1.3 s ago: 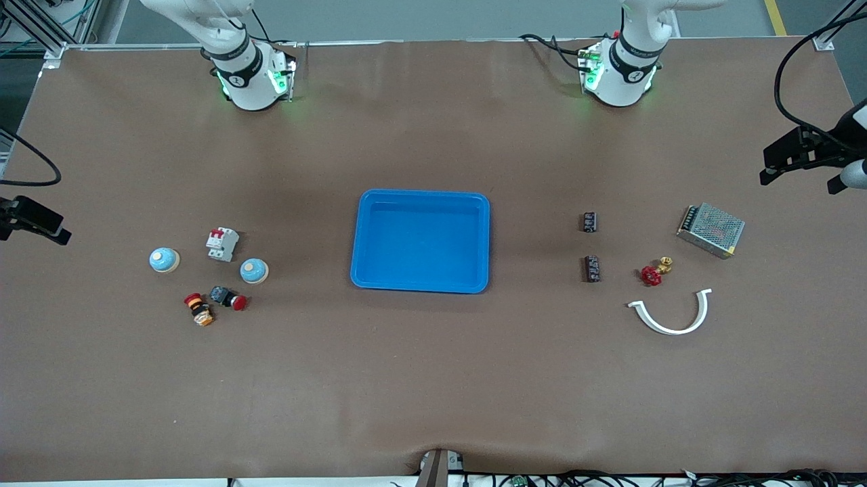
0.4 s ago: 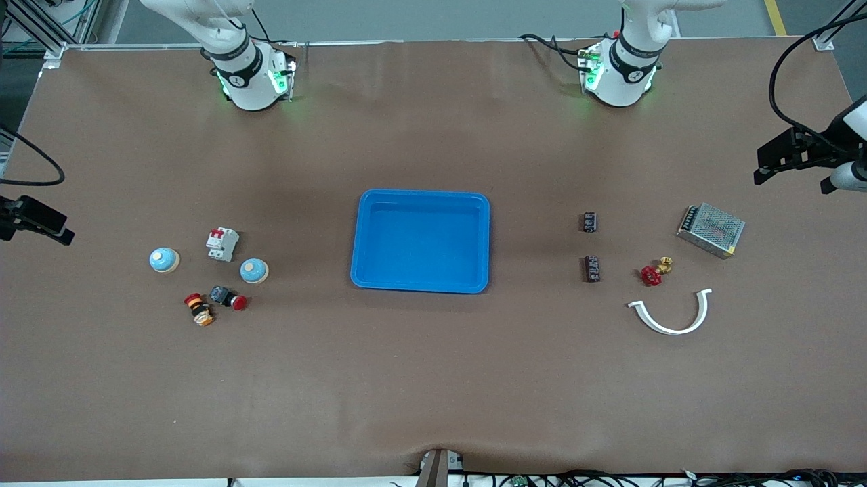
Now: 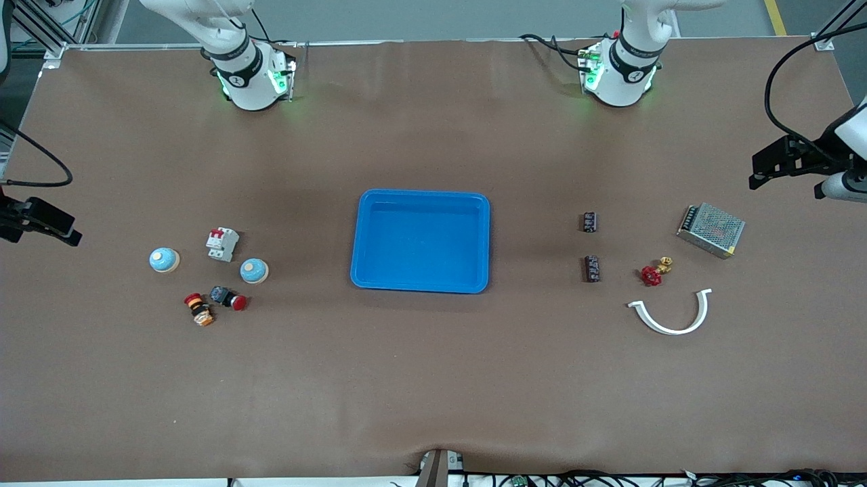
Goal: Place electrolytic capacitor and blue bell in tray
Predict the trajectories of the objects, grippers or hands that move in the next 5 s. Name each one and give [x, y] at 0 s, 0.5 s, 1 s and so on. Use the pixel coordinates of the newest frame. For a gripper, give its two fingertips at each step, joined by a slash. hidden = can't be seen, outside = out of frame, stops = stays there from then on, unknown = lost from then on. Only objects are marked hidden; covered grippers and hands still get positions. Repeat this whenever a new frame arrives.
robot's left gripper: [752, 186]/[812, 194] [744, 186]/[802, 193] [710, 185]/[761, 191] [683, 179]/[730, 185] [663, 183]/[707, 187] [642, 188]/[683, 188] [623, 196]/[662, 194] [599, 207]/[635, 206] [587, 216]/[622, 214] [581, 217]/[615, 216] [576, 217]/[609, 218]
robot's right gripper: [23, 238]/[77, 241] [110, 241]/[156, 244] [148, 242]/[190, 247] [180, 250]/[219, 254] [193, 265]/[230, 273] [199, 278]/[233, 288] [214, 273]/[247, 283] [224, 269]/[256, 278] [230, 266]/[262, 275] [232, 271]/[263, 279] [235, 271]/[266, 280]

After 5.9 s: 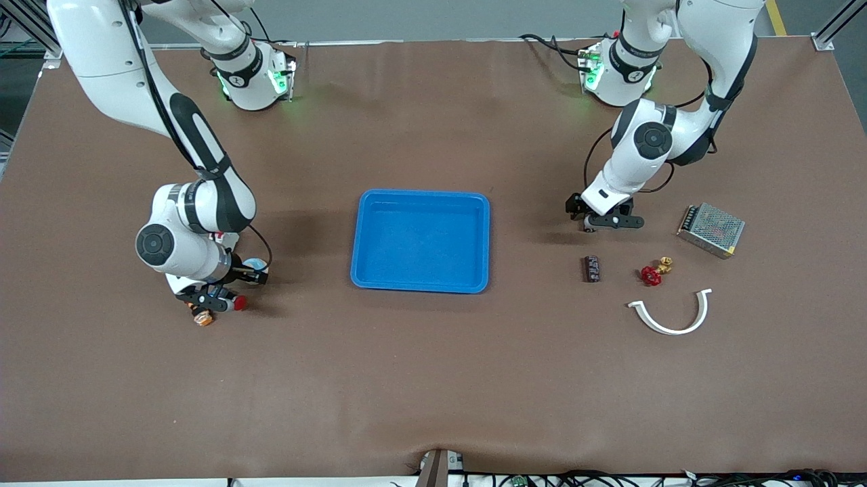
blue bell: [253, 271] [259, 269] [278, 260] [337, 247] [381, 235] [388, 232] [389, 228] [387, 225] stops
black electrolytic capacitor: [589, 222] [589, 222] [590, 223] [587, 226] [569, 225] [539, 217] [510, 210] [489, 212] [477, 220] [463, 224] [455, 226]
robot's left gripper: [574, 216]/[606, 218] [580, 221]/[601, 221] [584, 222]/[596, 223] [582, 232]/[594, 229] [563, 230]/[573, 221] [532, 220]/[538, 209] [501, 217]/[504, 205] [483, 210]/[484, 198] [474, 226]/[474, 214] [459, 233]/[460, 221] [452, 230]/[453, 219]
robot's right gripper: [241, 273]/[262, 279] [246, 273]/[268, 278] [247, 267]/[271, 274] [331, 245]/[354, 256] [368, 241]/[390, 251] [378, 230]/[400, 238] [375, 226]/[397, 233] [373, 225]/[395, 232] [373, 222]/[395, 229] stops

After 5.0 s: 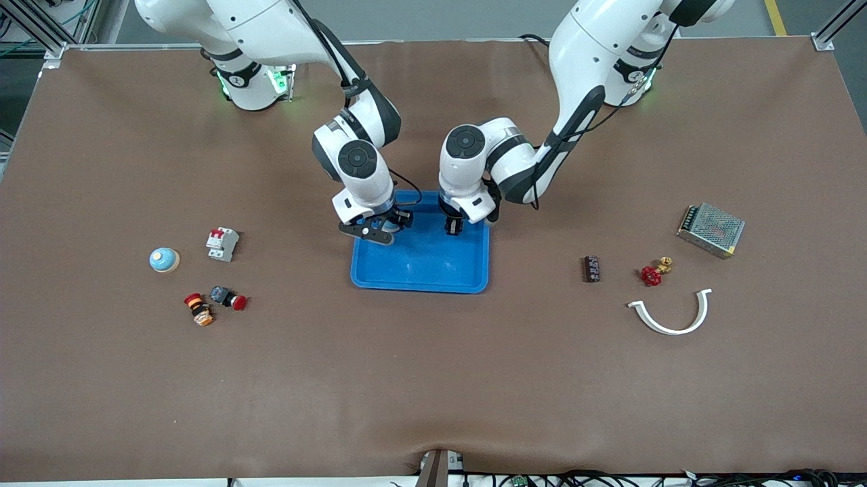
robot's left gripper: [452, 230]/[453, 219] [454, 239]/[458, 219] [456, 250]/[460, 218] [476, 263]/[480, 229] [515, 276]/[521, 241] [546, 273]/[560, 240] [573, 259]/[598, 231] [591, 258]/[624, 240] [594, 254]/[632, 247] stops
robot's right gripper: [376, 219]/[401, 226] [364, 207]/[399, 214] [240, 193]/[283, 188] [134, 221]/[177, 203] [89, 251]/[130, 227] [93, 265]/[131, 241] [111, 267]/[147, 244] [115, 266]/[148, 244] [133, 267]/[165, 246] [137, 267]/[168, 247] [144, 269]/[174, 248]

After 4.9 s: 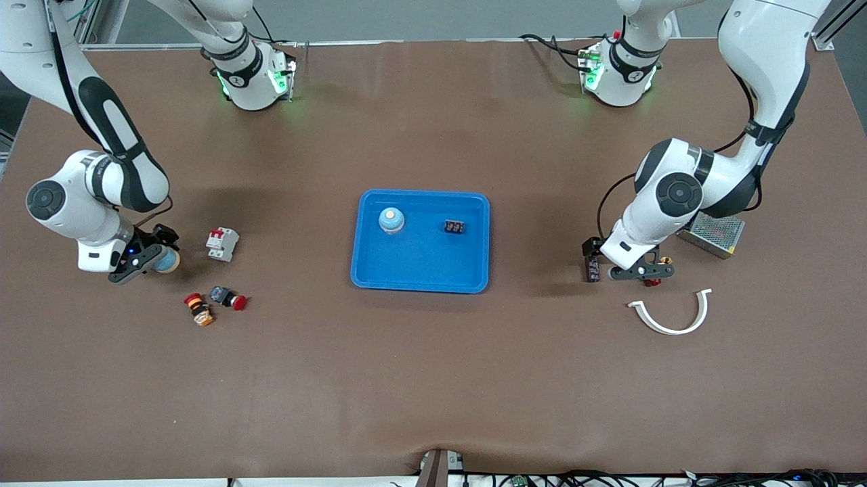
blue bell: [164, 260] [164, 260] [164, 260] [164, 261] [163, 264] [151, 271] [209, 269] [280, 267] [328, 271] [364, 269] [372, 264]
robot's left gripper: [592, 255]/[629, 253] [592, 260]/[629, 259] [606, 264]/[644, 263] [588, 266]/[624, 265] [579, 263]/[614, 262] [578, 273]/[613, 272] [582, 273]/[617, 272] [576, 267]/[610, 264] [577, 267]/[612, 263] [577, 267]/[612, 264] [587, 267]/[601, 265]
robot's right gripper: [144, 269]/[174, 248] [145, 269]/[174, 248] [147, 269]/[176, 248] [149, 269]/[178, 248] [151, 271]/[172, 256] [141, 275]/[163, 261] [166, 270]/[195, 263] [266, 262]/[296, 261] [319, 266]/[348, 268] [354, 268]/[381, 269] [369, 260]/[395, 259]

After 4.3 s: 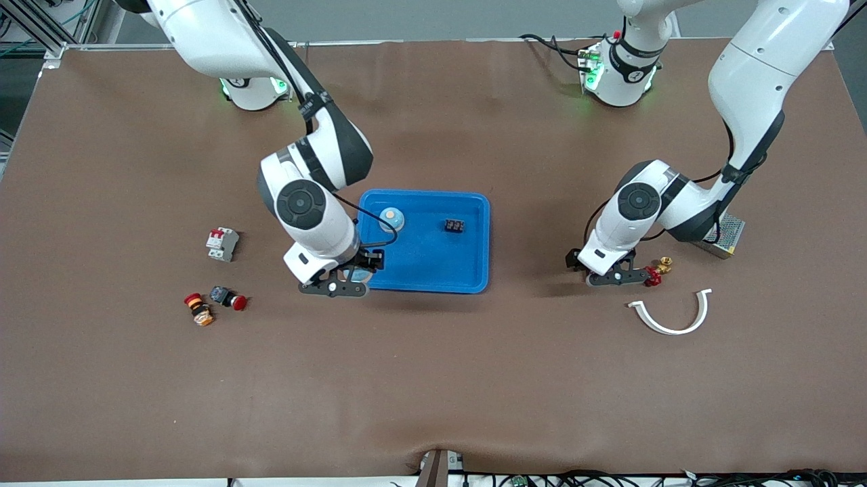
blue bell: [360, 271] [369, 266] [377, 261] [385, 257] stops
black electrolytic capacitor: [583, 266] [583, 266] [584, 266] [582, 266] [556, 262] [528, 256] [503, 252] [484, 258] [467, 263] [457, 265] [452, 260]
robot's left gripper: [577, 267]/[612, 264] [581, 268]/[605, 265] [588, 268]/[600, 265] [580, 265]/[590, 256] [558, 264]/[563, 252] [521, 256]/[523, 243] [498, 255]/[499, 242] [482, 263]/[483, 250] [465, 268]/[466, 256] [454, 271]/[455, 259] [452, 268]/[453, 256]
robot's right gripper: [345, 267]/[373, 268] [363, 265]/[389, 265] [372, 256]/[397, 256] [374, 253]/[399, 252] [376, 251]/[400, 249] [376, 252]/[400, 251] [372, 254]/[400, 253] [360, 250]/[396, 248] [291, 220]/[335, 215] [190, 219]/[236, 210] [100, 224]/[146, 224]

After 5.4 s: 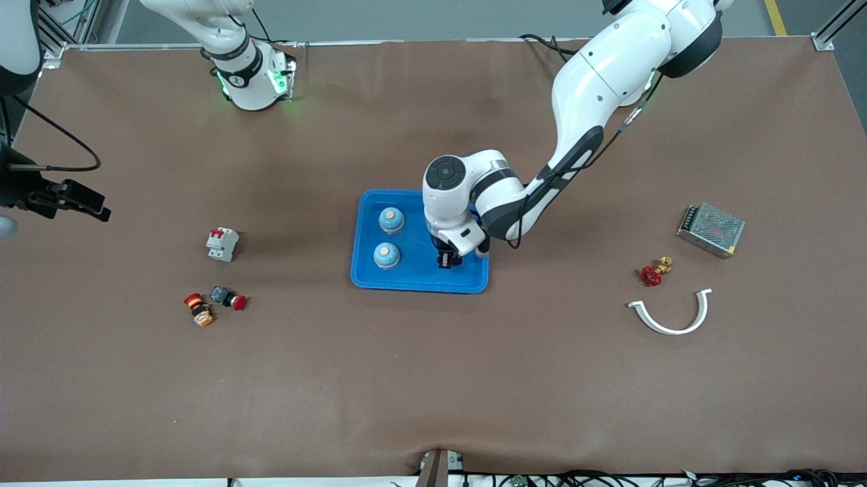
robot's left gripper: [447, 262]/[448, 251] [446, 261]/[447, 250] [446, 261]/[447, 250] [446, 261]/[447, 250] [448, 268]/[451, 239] [447, 268]/[451, 236] [467, 274]/[471, 239] [498, 282]/[503, 245] [535, 281]/[542, 243] [590, 275]/[600, 236] [669, 271]/[686, 233]
robot's right gripper: [57, 214]/[107, 217] [39, 214]/[90, 217] [35, 214]/[87, 217] [36, 214]/[88, 218] [36, 214]/[88, 218] [36, 214]/[88, 218] [31, 214]/[83, 218] [31, 214]/[83, 218] [31, 215]/[83, 218] [27, 215]/[80, 218] [23, 214]/[76, 218]

